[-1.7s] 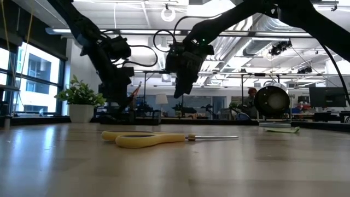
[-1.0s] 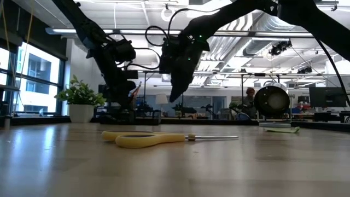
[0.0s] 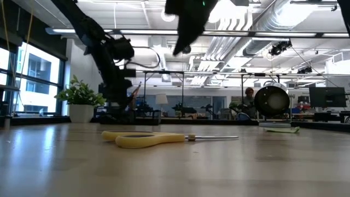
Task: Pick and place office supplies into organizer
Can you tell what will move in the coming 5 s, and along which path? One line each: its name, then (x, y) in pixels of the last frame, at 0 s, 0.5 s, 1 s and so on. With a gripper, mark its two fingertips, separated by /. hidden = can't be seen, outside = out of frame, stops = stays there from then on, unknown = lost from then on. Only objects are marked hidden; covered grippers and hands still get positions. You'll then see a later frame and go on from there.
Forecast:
yellow-handled scissors: (164, 139) (164, 139) (164, 139) (164, 139) (165, 139) (160, 124) (145, 84) (182, 12) (244, 0) (228, 18) (224, 23)
robot's left gripper: (124, 107)/(125, 108) (132, 67)/(134, 66) (142, 21)/(142, 19) (137, 9)/(136, 6) (129, 4)/(128, 1) (128, 5)/(127, 2) (123, 8)/(121, 5) (115, 6)/(113, 2) outside outside (180, 2)/outside
robot's right gripper: (175, 54)/(175, 54) (181, 91)/(181, 91) (149, 81)/(149, 81) (131, 102)/(131, 102) (131, 136)/(130, 131) (141, 142)/(140, 141) (123, 86)/(123, 86) (159, 7)/(159, 7) outside (223, 5)/(223, 5) (212, 14)/(212, 14)

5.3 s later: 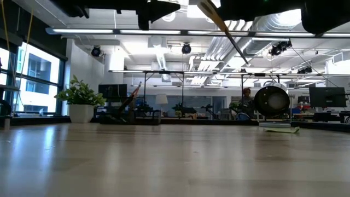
yellow-handled scissors: (221, 26) (221, 28) (220, 31) (218, 35) (210, 43) (199, 43) (172, 53) (140, 65) (128, 76) (128, 88) (127, 100)
robot's left gripper: (180, 6)/outside (196, 17)/(204, 1) (197, 17)/(204, 4) (197, 17)/(203, 6) (198, 20)/(198, 19) (194, 21)/(195, 21) (157, 19)/(158, 19) (133, 48)/(133, 48) (125, 57)/(125, 57) (122, 65)/(125, 66) (133, 59)/(136, 58)
robot's right gripper: (216, 12)/(216, 12) (218, 14)/(218, 14) (213, 15)/(213, 15) (211, 17)/(211, 17) (208, 21)/(209, 21) (207, 22)/(211, 22) (214, 32)/(219, 31) (220, 33)/(225, 31) (223, 33)/(228, 31) (222, 33)/(227, 31) (225, 41)/(230, 38)

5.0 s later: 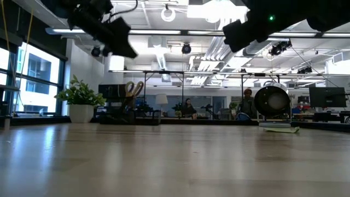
light green sticky notes: (282, 130) (282, 130) (282, 130) (282, 130) (282, 130) (282, 130) (282, 130) (282, 130) (282, 130) (283, 130) (270, 126)
robot's left gripper: (133, 59)/(136, 58) (158, 16)/(157, 12) (157, 22)/(156, 18) (155, 26)/(155, 21) (155, 26)/(154, 22) (157, 21)/(156, 17) outside outside outside outside outside
robot's right gripper: (225, 41)/(230, 38) (208, 62)/(213, 61) (236, 83)/(239, 84) (276, 107)/(278, 107) (297, 120)/(301, 118) (300, 122)/(305, 122) (287, 120)/(295, 121) (291, 120)/(300, 121) (290, 126)/(300, 128) (291, 128)/(300, 130) (298, 129)/(299, 129)

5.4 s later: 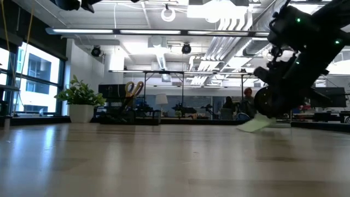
light green sticky notes: (256, 123) (221, 101) (192, 91) (166, 82) (161, 88) (159, 97) (151, 97) (149, 97) (145, 119) stops
robot's left gripper: outside outside outside (131, 1)/outside (132, 9)/(130, 4) (132, 10)/(130, 5) (132, 10)/(130, 5) (132, 9)/(131, 5) (132, 9)/(130, 5) (131, 11)/(130, 6) (132, 48)/(131, 45)
robot's right gripper: (269, 117)/(269, 118) (233, 94)/(234, 94) (201, 89)/(201, 89) (175, 81)/(175, 81) (164, 79)/(164, 79) (163, 96)/(163, 96) (159, 94)/(159, 94) (158, 94)/(158, 94) (152, 90)/(160, 96) (150, 77)/(156, 83) (184, 60)/(188, 60)

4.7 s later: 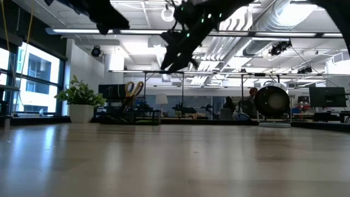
robot's left gripper: (129, 25)/(128, 22) (137, 51)/(137, 49) (136, 10)/(134, 5) outside (110, 40)/(107, 36) (102, 50)/(101, 49) (100, 56)/(100, 56) (88, 41)/(88, 41) (88, 45)/(88, 45) (89, 46)/(88, 45) (87, 50)/(86, 49)
robot's right gripper: (161, 70)/(166, 74) (194, 55)/(197, 56) (225, 30)/(225, 31) (260, 20)/(260, 20) (267, 41)/(267, 41) (263, 55)/(263, 55) (264, 56)/(264, 56) (264, 49)/(264, 49) (266, 62)/(266, 62) (267, 44)/(267, 44) (271, 50)/(271, 50)

